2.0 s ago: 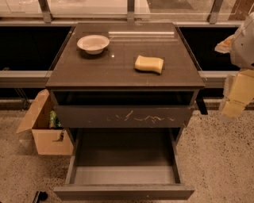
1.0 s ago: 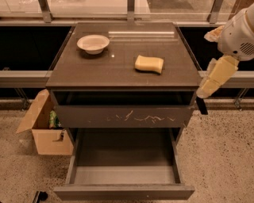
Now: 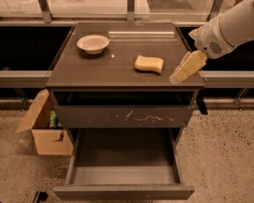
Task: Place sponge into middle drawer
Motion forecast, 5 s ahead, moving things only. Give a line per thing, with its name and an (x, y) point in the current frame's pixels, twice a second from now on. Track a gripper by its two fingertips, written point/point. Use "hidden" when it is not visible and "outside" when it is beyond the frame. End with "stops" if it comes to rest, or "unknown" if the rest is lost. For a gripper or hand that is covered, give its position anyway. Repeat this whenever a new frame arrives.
yellow sponge: (149, 65) (149, 65) (149, 65) (149, 65) (149, 65) (148, 65) (145, 64) (143, 60) (142, 61) (147, 74) (151, 86)
robot gripper with yellow fingers: (173, 80)/(190, 34) (165, 78)/(184, 38) (156, 77)/(177, 41) (148, 77)/(170, 46) (145, 78)/(165, 52) (145, 76)/(160, 56) (147, 70)/(156, 59) (147, 67)/(154, 55) (146, 68)/(153, 54) (152, 81)/(158, 65) (157, 94)/(162, 76)

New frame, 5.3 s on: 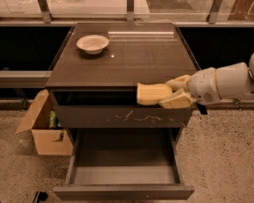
yellow sponge: (154, 94) (156, 106) (159, 121) (160, 134) (160, 137) (158, 143) (155, 150) (154, 153) (154, 152) (154, 155) (153, 158)
robot gripper with yellow fingers: (160, 103)/(166, 84) (162, 115)/(167, 96) (165, 130)/(169, 111) (166, 142)/(170, 124) (165, 146)/(169, 128) (163, 151)/(166, 134) (160, 157)/(163, 141) (158, 160)/(162, 145) (158, 159)/(162, 145) (162, 162)/(169, 141) (165, 165)/(177, 138)

